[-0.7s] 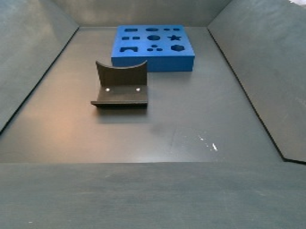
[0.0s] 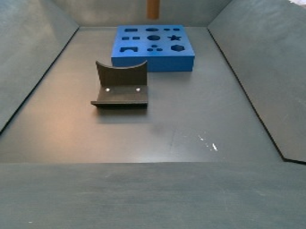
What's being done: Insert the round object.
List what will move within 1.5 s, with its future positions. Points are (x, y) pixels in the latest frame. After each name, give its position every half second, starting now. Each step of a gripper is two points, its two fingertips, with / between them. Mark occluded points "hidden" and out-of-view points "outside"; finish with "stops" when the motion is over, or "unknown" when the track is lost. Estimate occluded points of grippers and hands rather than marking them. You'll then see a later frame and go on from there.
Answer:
brown cylinder peg: (153, 0) (151, 16) (152, 21) (156, 26)
robot gripper: outside (142, 15)/(160, 15) (143, 16)/(160, 17) (148, 21)/(165, 21)

